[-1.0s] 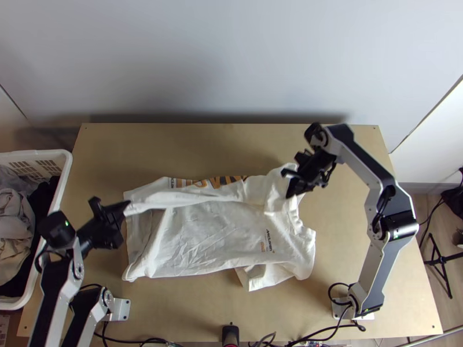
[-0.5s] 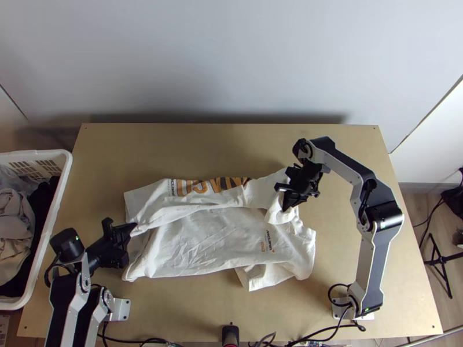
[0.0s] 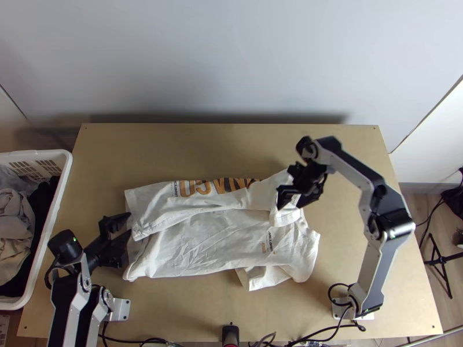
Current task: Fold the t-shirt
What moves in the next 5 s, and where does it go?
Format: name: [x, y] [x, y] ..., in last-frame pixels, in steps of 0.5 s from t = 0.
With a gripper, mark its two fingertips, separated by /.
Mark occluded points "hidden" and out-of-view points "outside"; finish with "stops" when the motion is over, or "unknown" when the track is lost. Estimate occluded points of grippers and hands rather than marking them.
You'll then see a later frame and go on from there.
white printed t-shirt: [225, 228] [225, 228] [225, 228] [225, 228] [225, 228] [225, 228] [226, 226] [228, 221] [258, 193] stops
robot's left gripper: [131, 213]/[132, 232] [113, 195]/[117, 213] [128, 220]/[135, 241] [139, 236]/[143, 258] [122, 208]/[137, 231] [123, 189]/[145, 209] [118, 189]/[141, 207] [115, 189]/[138, 206] [112, 189]/[134, 205] [103, 177]/[131, 191] [66, 179]/[108, 184]
robot's right gripper: [276, 210]/[296, 209] [289, 192]/[310, 192] [286, 220]/[308, 219] [292, 216]/[313, 217] [286, 199]/[308, 202] [259, 183]/[279, 187] [239, 212]/[246, 212] [256, 207]/[256, 207] [291, 163]/[291, 163] [279, 133]/[279, 133] [344, 77]/[345, 77]

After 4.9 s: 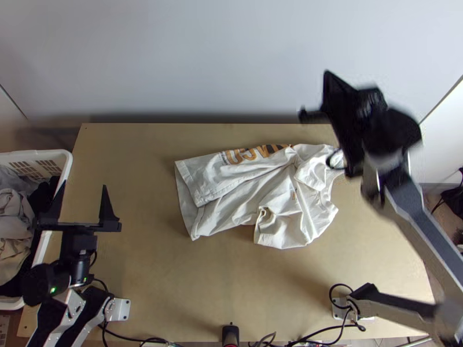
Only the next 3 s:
robot's left gripper: [71, 176]/[111, 184] [53, 194]/[96, 193] [72, 198]/[105, 197] [91, 208]/[118, 205] [96, 218]/[121, 213] stops
robot's right gripper: [325, 68]/[325, 68] [387, 143]/[387, 143] [364, 186]/[364, 186] [338, 204]/[368, 203] [347, 210]/[375, 215] [370, 212]/[397, 225] [373, 213]/[400, 227]

